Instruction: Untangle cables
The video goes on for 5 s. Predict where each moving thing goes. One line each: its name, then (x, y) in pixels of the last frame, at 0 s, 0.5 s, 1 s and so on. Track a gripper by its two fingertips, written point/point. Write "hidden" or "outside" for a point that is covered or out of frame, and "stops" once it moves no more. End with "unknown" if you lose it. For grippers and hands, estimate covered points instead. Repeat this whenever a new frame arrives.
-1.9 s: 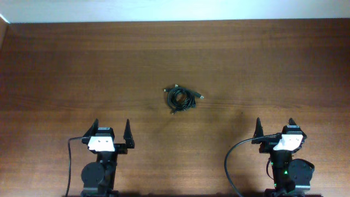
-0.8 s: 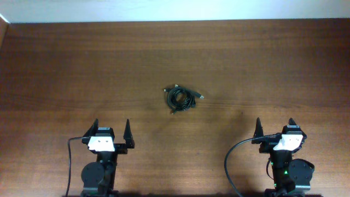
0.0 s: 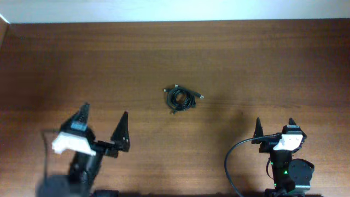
thick black USB cable: (181, 97) (181, 97) (181, 97) (181, 97) (180, 97) (181, 89) (181, 78) (178, 73) (186, 76) (210, 68) (219, 69)
thin black cable: (181, 100) (181, 100) (181, 100) (181, 100) (180, 100) (178, 99) (176, 99) (169, 100) (159, 103) (156, 104) (155, 105)
short black USB cable: (183, 100) (183, 100) (183, 100) (183, 100) (182, 100) (183, 100) (185, 99) (181, 97) (175, 98) stops
robot's left gripper: (90, 103)/(126, 111) (134, 90)/(156, 90) (158, 92)/(174, 92) (163, 95)/(173, 96) (167, 97)/(169, 98) (169, 79)/(169, 79) (171, 67)/(171, 67) (168, 48)/(168, 48) (169, 71)/(169, 71) (197, 51)/(197, 51) (208, 25)/(208, 25)
robot's right gripper: (259, 118)/(289, 119) (259, 118)/(289, 119) (259, 118)/(289, 119) (259, 118)/(289, 119) (259, 118)/(289, 119) (259, 118)/(289, 119) (259, 118)/(289, 119) (259, 118)/(289, 119) (245, 120)/(273, 112) (250, 121)/(280, 101) (247, 118)/(271, 102)

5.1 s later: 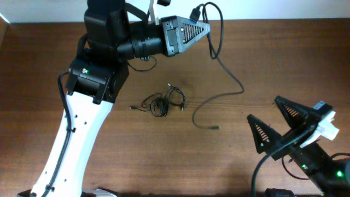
thick black USB cable: (219, 70) (231, 83) (239, 90) (246, 99) (253, 105) (252, 106) (254, 105) (254, 105) (247, 103) (241, 101) (233, 93)
robot's left gripper: (208, 29)/(208, 29) (225, 58)/(225, 58) (229, 69)/(229, 69) (190, 59)/(197, 56) (209, 72)/(230, 86) (239, 73)/(250, 88) (248, 72)/(252, 77) (248, 72)/(255, 81) (250, 74)/(253, 79) (236, 72)/(236, 72) (198, 51)/(198, 51)
robot's right gripper: (250, 115)/(275, 97) (249, 109)/(275, 92) (238, 103)/(247, 91) (246, 90)/(246, 90) (255, 79)/(255, 79) (256, 77)/(256, 78) (256, 76)/(256, 76) (256, 76)/(256, 76) (255, 75)/(255, 76) (251, 78)/(251, 78) (251, 86)/(251, 86)

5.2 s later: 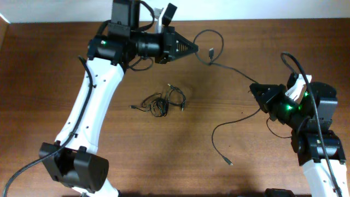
thick black USB cable: (229, 90) (230, 86) (228, 81) (235, 89) (240, 92) (232, 94) (224, 96) (223, 94) (236, 78) (226, 43) (177, 16)
robot's left gripper: (197, 48)/(197, 48) (193, 53)/(193, 53) (149, 29)/(149, 29) (153, 44)/(165, 41) (212, 89)/(234, 73) (221, 89)/(236, 59) (230, 89)/(240, 69) (228, 78)/(232, 71) (237, 50)/(237, 50) (218, 18)/(218, 18) outside
robot's right gripper: (252, 86)/(252, 86) (268, 86)/(268, 86) (275, 90)/(275, 90) (272, 72)/(272, 72) (273, 73)/(273, 73) (260, 77)/(260, 77) (239, 77)/(239, 77) (239, 75)/(239, 75) (236, 80)/(246, 82) (242, 97)/(262, 107) (241, 106)/(262, 117)

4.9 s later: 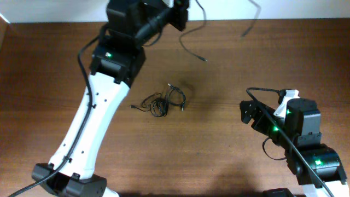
thick black USB cable: (219, 16) (166, 14) (121, 21) (57, 37) (49, 40) stops
robot's left gripper: outside outside (75, 1)/(75, 1) outside/(22, 30) (24, 63)/(46, 53) (20, 58)/(37, 48) (29, 65)/(43, 57) (21, 57)/(42, 48) (64, 54)/(84, 46) (74, 52)/(87, 49) (73, 41)/(96, 45)
robot's right gripper: (242, 104)/(262, 114) (237, 107)/(258, 119) (236, 109)/(256, 121) (236, 114)/(256, 126) (236, 114)/(256, 126) (235, 115)/(256, 127) stops

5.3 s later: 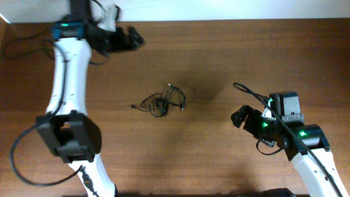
thin black cable: (155, 105) (155, 105) (158, 102) (162, 97) (165, 93) (164, 94) (168, 91) (155, 99) (143, 106) stops
short black USB cable: (175, 97) (175, 97) (177, 98) (180, 99) (184, 100) (183, 99) (188, 98) (173, 106) (161, 112) stops
robot's left gripper: (125, 47)/(146, 43) (150, 100)/(165, 101) (155, 105)/(158, 105) (158, 77)/(158, 77) (165, 80)/(165, 80) (170, 74)/(170, 74) (154, 68)/(154, 68) (180, 76)/(182, 76) (168, 73)/(184, 77) (150, 99)/(165, 104) (159, 109)/(167, 114)

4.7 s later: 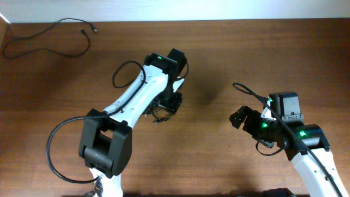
thin black cable: (143, 106) (155, 102) (202, 90) (207, 96) (200, 95) (196, 96) (190, 93) (174, 93) (177, 92) (176, 91) (178, 95)
short black USB cable: (161, 112) (172, 108) (218, 92) (222, 91) (212, 94) (208, 93) (199, 91) (175, 85) (176, 74) (149, 57) (138, 86)
robot's left gripper: (156, 105)/(172, 112) (166, 109)/(166, 109) (208, 74)/(208, 74) (225, 77)/(225, 77) (206, 69)/(206, 69) (216, 73)/(216, 73) (161, 59)/(161, 59) (192, 61)/(192, 61) (174, 37)/(174, 37) outside (107, 41)/(107, 41)
robot's right gripper: (231, 118)/(252, 131) (231, 118)/(252, 131) (219, 102)/(235, 111) (221, 99)/(239, 111) (219, 94)/(237, 100) (215, 98)/(232, 107) (220, 103)/(239, 115) (225, 103)/(245, 115) stops

